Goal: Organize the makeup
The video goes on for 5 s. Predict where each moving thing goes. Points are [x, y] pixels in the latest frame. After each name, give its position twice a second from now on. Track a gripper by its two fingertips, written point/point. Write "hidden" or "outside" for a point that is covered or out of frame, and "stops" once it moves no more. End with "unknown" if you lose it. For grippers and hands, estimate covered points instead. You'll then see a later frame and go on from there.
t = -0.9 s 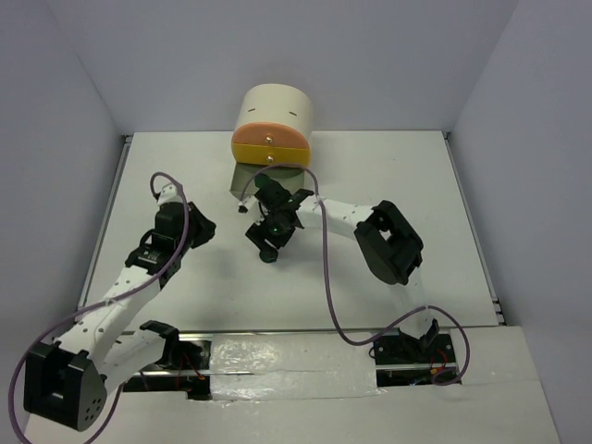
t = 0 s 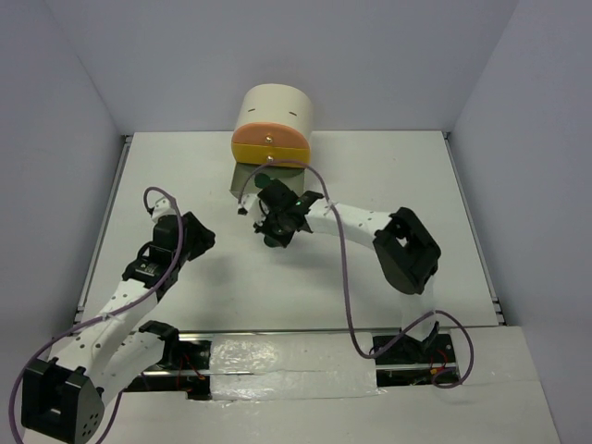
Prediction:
dark green round makeup puff: [272, 240] [278, 204] [280, 190] hidden hidden hidden hidden hidden hidden hidden hidden
grey-green drawer with metal knob: [267, 185] [267, 185] [267, 185] [267, 185] [268, 179] [270, 169] [273, 165] stops
robot's left gripper: [199, 240]/[212, 233] [198, 243]/[215, 233] [198, 243]/[215, 233] [199, 242]/[213, 234] [197, 244]/[212, 235] [199, 245]/[213, 236] [198, 245]/[213, 236] [196, 241]/[220, 229] [198, 210]/[223, 203] [197, 206]/[223, 201] [193, 209]/[219, 204]
robot's right gripper: [275, 243]/[275, 243] [280, 181]/[280, 181] [278, 192]/[289, 174] [263, 211]/[263, 211] [258, 215]/[258, 213] [258, 199]/[265, 176] [267, 192]/[275, 168] [269, 207]/[279, 178] [339, 162]/[368, 143] [374, 177]/[407, 167] [382, 186]/[417, 180]

